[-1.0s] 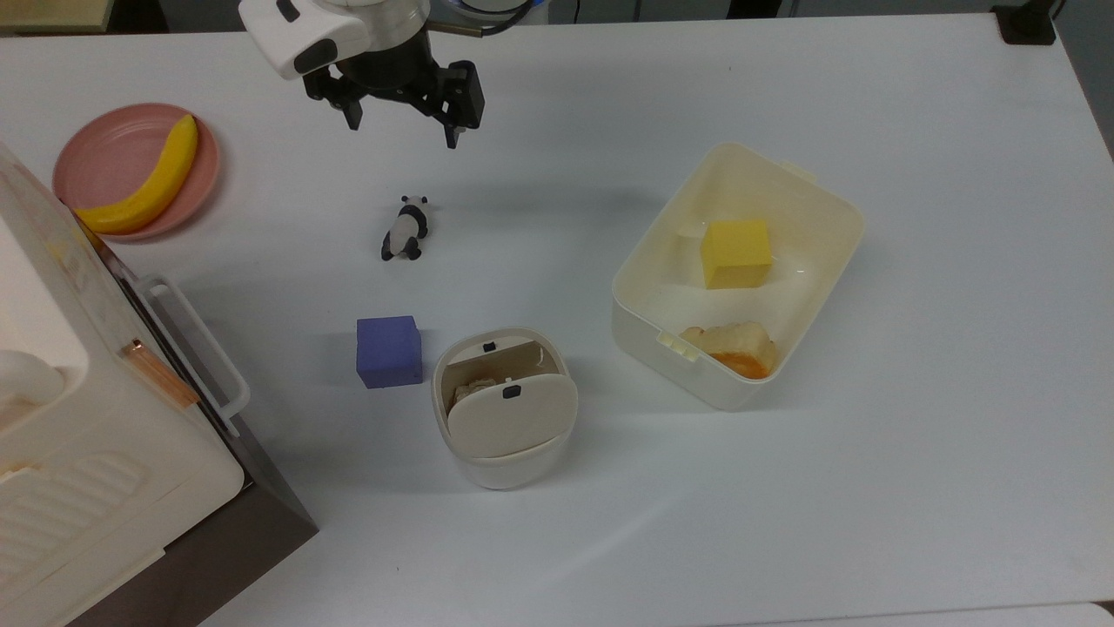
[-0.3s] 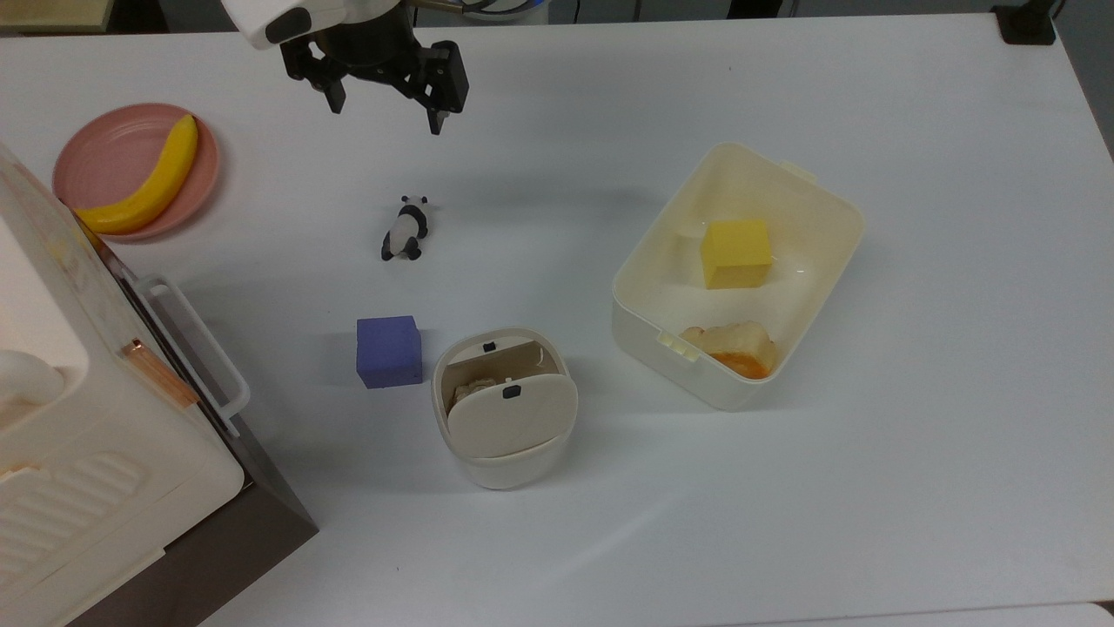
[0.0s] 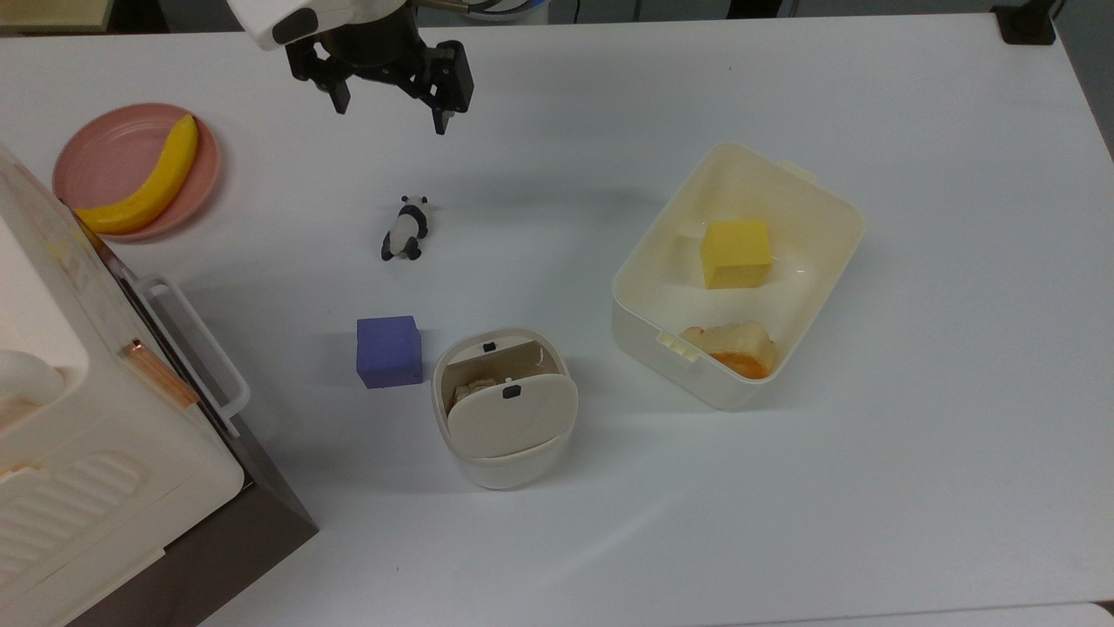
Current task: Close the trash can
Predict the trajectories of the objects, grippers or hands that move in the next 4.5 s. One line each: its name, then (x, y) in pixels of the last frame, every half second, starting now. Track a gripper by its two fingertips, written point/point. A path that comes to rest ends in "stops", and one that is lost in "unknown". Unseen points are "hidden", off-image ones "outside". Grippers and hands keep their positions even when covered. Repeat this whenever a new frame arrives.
white trash can lid: (512, 416) (512, 416) (512, 416) (512, 416) (512, 416) (510, 414) (506, 404) (501, 394) stops
gripper: (349, 108)/(439, 127) (373, 114)/(463, 129) (392, 149)/(481, 160) (466, 228)/(481, 229) (523, 327)/(524, 327) (517, 426)/(518, 426) (505, 410)/(506, 410) (503, 387)/(504, 387) (503, 379)/(505, 380) (452, 177)/(521, 186)

